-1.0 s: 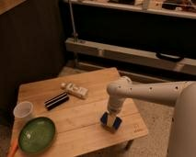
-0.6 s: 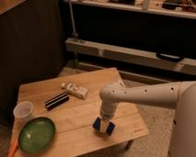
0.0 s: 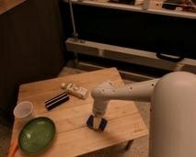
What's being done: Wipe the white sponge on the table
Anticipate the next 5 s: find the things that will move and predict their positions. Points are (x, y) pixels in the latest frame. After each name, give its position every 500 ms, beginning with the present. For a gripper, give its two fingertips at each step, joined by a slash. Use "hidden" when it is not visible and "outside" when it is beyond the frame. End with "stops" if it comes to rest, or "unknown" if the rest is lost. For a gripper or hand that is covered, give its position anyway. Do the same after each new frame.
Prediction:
sponge with dark blue top: (97, 124) (96, 120) (94, 111) (95, 100) (104, 97) (111, 102) (119, 107) (120, 114) (109, 124) (100, 123) (92, 119)
robot's right gripper: (94, 121)/(95, 118) (94, 116)/(94, 114) (92, 110)/(92, 108) (91, 97)/(91, 95) (102, 93)/(103, 91) (115, 94)/(115, 93) (120, 101)/(121, 99) (118, 109)/(118, 107) (106, 120)/(106, 117) (97, 120)/(97, 118) (88, 112)/(89, 110)

